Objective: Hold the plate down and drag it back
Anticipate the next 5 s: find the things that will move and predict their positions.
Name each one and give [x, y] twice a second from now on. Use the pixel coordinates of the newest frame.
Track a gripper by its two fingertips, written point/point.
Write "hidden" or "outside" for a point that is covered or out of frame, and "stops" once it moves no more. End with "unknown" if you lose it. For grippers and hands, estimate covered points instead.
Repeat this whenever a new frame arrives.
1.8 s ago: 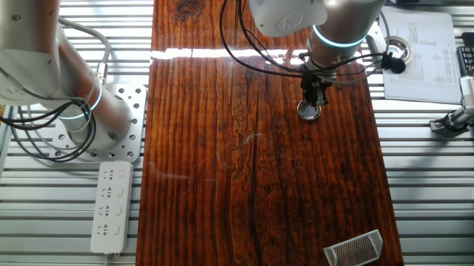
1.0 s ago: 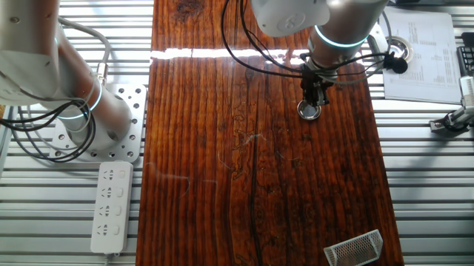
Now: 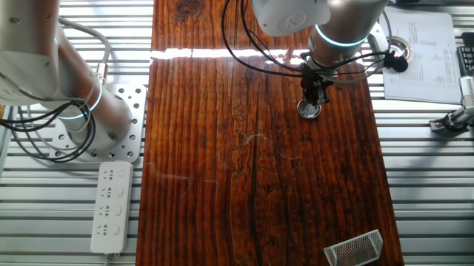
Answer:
small round metal plate: [309, 108] [309, 108] [309, 108] [309, 107] [309, 106] [309, 103] [309, 99] stops
gripper: [308, 101]/[308, 102] [308, 101]/[308, 102] [308, 101]/[308, 102] [308, 101]/[308, 101] [308, 100]/[308, 100] [308, 94]/[308, 95] [308, 92]/[308, 93] stops

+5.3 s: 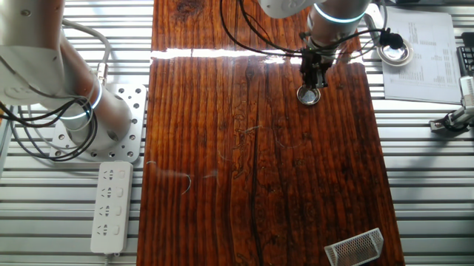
small round metal plate: [308, 95] [308, 91] [307, 89] [306, 87] [306, 85] [305, 83] [305, 81] [305, 79] stops
gripper: [307, 88]/[307, 89] [306, 85]/[307, 85] [306, 82]/[307, 83] [306, 82]/[306, 82] [305, 79]/[306, 79] [305, 77]/[305, 77] [304, 75]/[304, 75] [304, 73]/[304, 74] stops

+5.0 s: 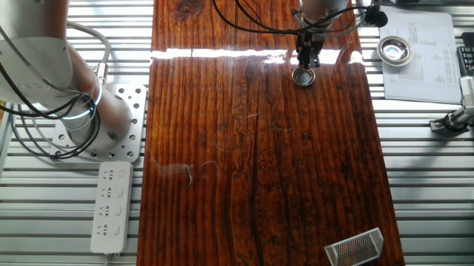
gripper: [303, 70]/[303, 71] [302, 67]/[302, 68] [302, 67]/[302, 68] [302, 67]/[302, 68] [303, 63]/[304, 67] [310, 57]/[313, 68] [314, 61]/[314, 63] [314, 58]/[314, 58] stops

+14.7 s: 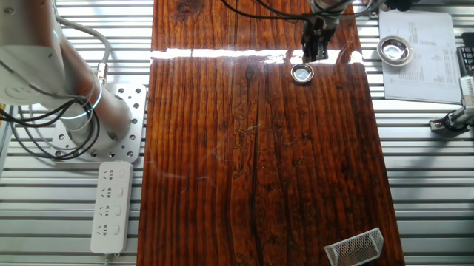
gripper: [307, 64]/[307, 64] [307, 63]/[307, 63] [307, 62]/[307, 62] [307, 62]/[307, 62] [307, 63]/[307, 63] [306, 62]/[306, 62] [306, 62]/[306, 62] [307, 62]/[307, 62] [307, 62]/[307, 62] [308, 79]/[308, 79] [304, 91]/[304, 91]

